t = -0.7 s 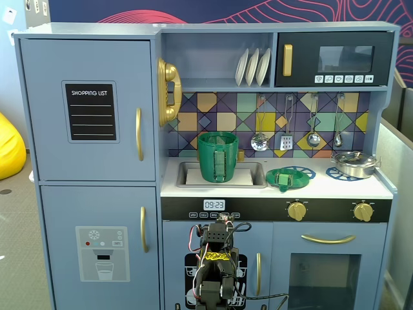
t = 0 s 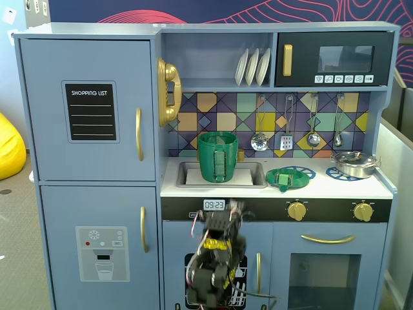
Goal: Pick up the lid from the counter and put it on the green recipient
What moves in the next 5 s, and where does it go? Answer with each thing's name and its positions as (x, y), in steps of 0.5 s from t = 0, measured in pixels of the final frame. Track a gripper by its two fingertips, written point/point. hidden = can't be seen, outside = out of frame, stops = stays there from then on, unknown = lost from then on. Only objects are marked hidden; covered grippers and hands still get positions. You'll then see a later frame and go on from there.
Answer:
green plastic lid: (287, 179) (287, 179) (287, 179) (287, 179) (281, 160) (276, 142) (237, 121) (219, 127) (218, 132) (218, 137) (218, 137)
black robot gripper: (232, 220)/(238, 221) (247, 206)/(256, 207) (262, 192)/(274, 193) (277, 178)/(292, 180) (273, 159)/(285, 161) (268, 140)/(279, 142) (232, 121)/(243, 122) (216, 127)/(227, 127) (216, 133)/(229, 133) (216, 138)/(230, 138) (213, 137)/(230, 137)

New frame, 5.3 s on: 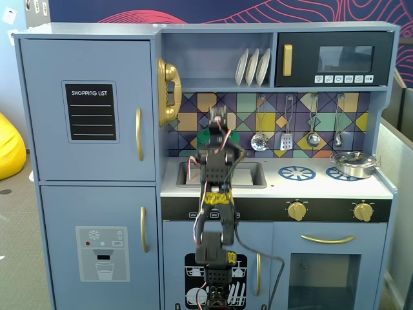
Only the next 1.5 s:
black robot gripper: (212, 136)/(228, 136) (217, 203)/(224, 203) (216, 230)/(221, 230) (216, 230)/(221, 230)

